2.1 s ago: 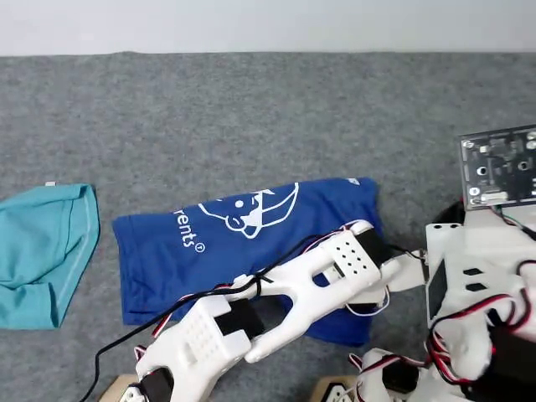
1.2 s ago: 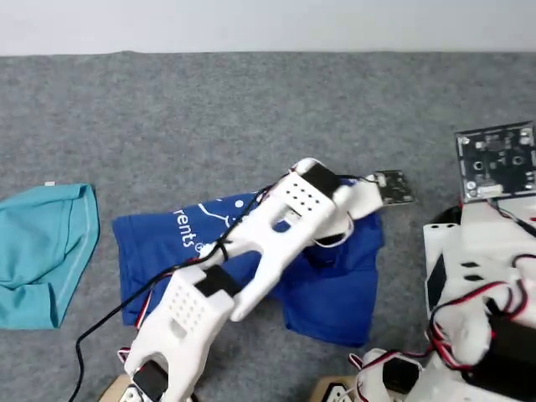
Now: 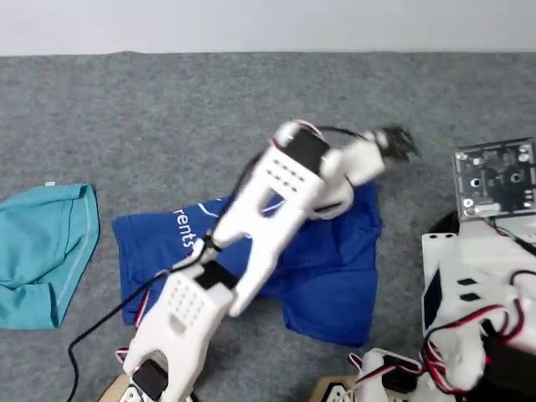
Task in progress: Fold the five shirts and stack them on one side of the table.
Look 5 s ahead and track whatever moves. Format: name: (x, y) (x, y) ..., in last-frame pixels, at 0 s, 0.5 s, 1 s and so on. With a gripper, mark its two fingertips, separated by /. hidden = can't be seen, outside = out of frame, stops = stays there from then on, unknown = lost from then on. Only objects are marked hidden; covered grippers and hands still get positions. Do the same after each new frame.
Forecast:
left gripper: (297, 209)/(305, 223) (283, 223)/(291, 236) (297, 211)/(306, 226) (288, 212)/(295, 228) (298, 214)/(304, 230) (321, 215)/(324, 232) (334, 215)/(336, 233) (310, 212)/(315, 230) (310, 247)/(313, 269) (315, 291)/(315, 319) (317, 307)/(316, 322)
right gripper: (466, 242)/(432, 235) (466, 243)/(433, 236) (466, 243)/(433, 236) (466, 243)/(433, 236) (466, 243)/(432, 237) (465, 243)/(431, 238) (465, 244)/(432, 239) (471, 246)/(441, 241) (480, 251)/(452, 246) (490, 257)/(464, 253) (494, 260)/(469, 255)

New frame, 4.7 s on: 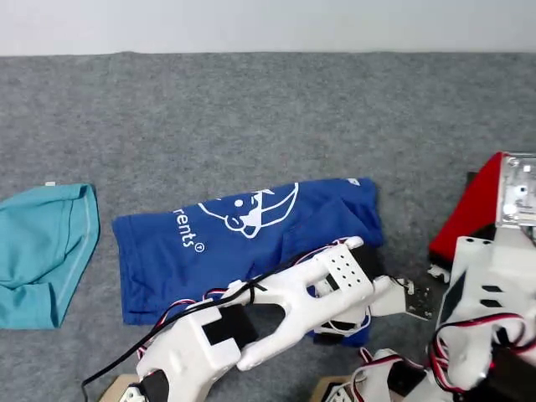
blue T-shirt with white print: (255, 255) (254, 253) (248, 248) (245, 245) stops
left gripper: (317, 308)/(316, 339) (317, 306)/(317, 311) (293, 253)/(295, 257) (274, 212)/(282, 220) (280, 216)/(293, 231) (298, 240)/(309, 257) (285, 238)/(299, 255) (260, 235)/(275, 252) (229, 225)/(246, 240) (177, 249)/(197, 258) (124, 272)/(147, 276)

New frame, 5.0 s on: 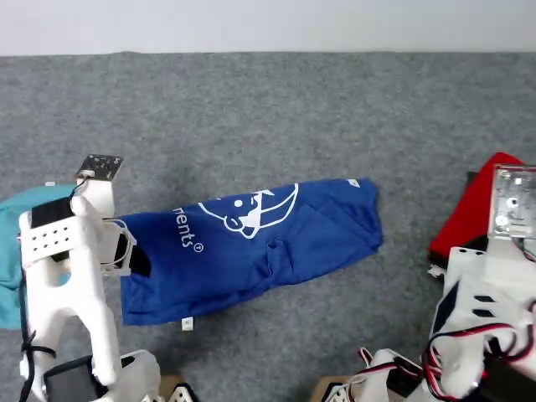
blue T-shirt with white print: (245, 245) (245, 245) (244, 246) (226, 244) (227, 242) (247, 240) (266, 238) (279, 235) stops
left gripper: (124, 272)/(147, 276) (120, 266)/(146, 270) (127, 270)/(142, 273) (108, 257)/(114, 259) (132, 237)/(138, 239) (201, 223)/(207, 225) (266, 215)/(271, 218) (309, 216)/(316, 221) (281, 214)/(300, 226) (201, 219)/(221, 228) (121, 225)/(142, 229)
right gripper: (490, 266)/(465, 262) (488, 265)/(463, 260) (487, 264)/(462, 259) (487, 264)/(462, 259) (487, 263)/(462, 258) (486, 261)/(461, 256) (485, 261)/(460, 256) (483, 261)/(458, 256) (470, 258)/(445, 254) (402, 240)/(380, 241) (335, 222)/(315, 229)

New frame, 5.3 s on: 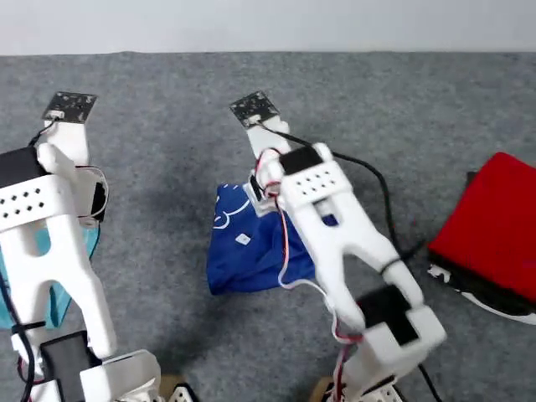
right gripper: (295, 211)/(276, 221) (286, 226)/(275, 233) (319, 249)/(309, 255) (328, 209)/(312, 216) (335, 195)/(316, 201) (333, 192)/(314, 197) (326, 194)/(317, 196) (323, 184)/(317, 187) (339, 173)/(317, 178) (322, 237)/(304, 246) (343, 243)/(326, 250)

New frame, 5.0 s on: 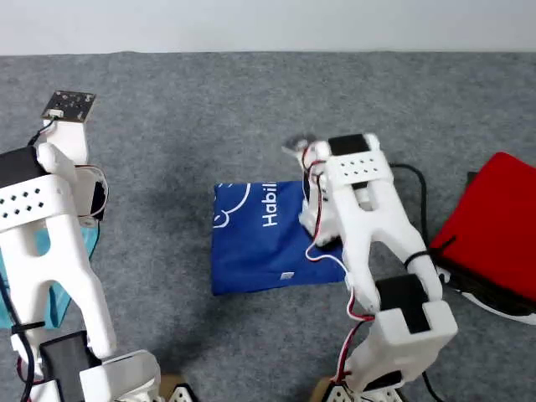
blue T-shirt with white print: (280, 234) (280, 234) (288, 232) (290, 232) (289, 232) (286, 232) (308, 215) (303, 187) (306, 179) stops
left gripper: (74, 228)/(95, 229) (74, 228)/(95, 229) (74, 228)/(95, 229) (66, 228)/(85, 229) (59, 228)/(76, 228) (57, 229)/(73, 229) (57, 229)/(73, 229) (57, 229)/(73, 229) (60, 236)/(77, 237) stops
right gripper: (343, 243)/(326, 250) (341, 210)/(321, 218) (351, 190)/(330, 198) (348, 202)/(326, 209) (344, 217)/(319, 225) (340, 231)/(309, 241) (371, 210)/(343, 221) (358, 161)/(343, 182) (373, 148)/(350, 158) (357, 157)/(330, 148) (341, 174)/(311, 161)

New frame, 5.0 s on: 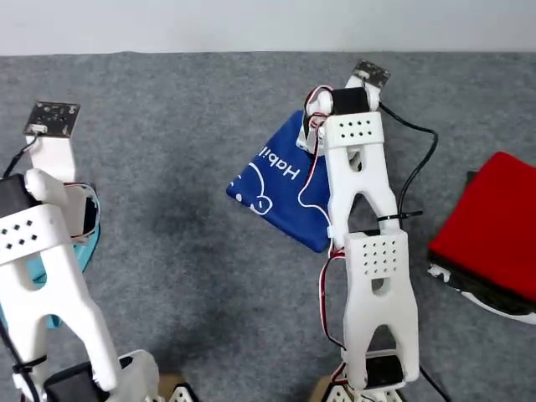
blue T-shirt with white print: (306, 179) (306, 179) (307, 176) (319, 163) (383, 174) (454, 179) (494, 188) (504, 210) (508, 217) (501, 218) (500, 219)
right gripper: (341, 174)/(311, 161) (328, 189)/(296, 177) (321, 179)/(313, 175) (343, 164)/(336, 161) (394, 156)/(388, 153) (474, 166)/(467, 162) (518, 186)/(512, 182) (532, 215)/(526, 210) (534, 218)/(522, 200) (513, 232)/(492, 215) (514, 237)/(491, 220)

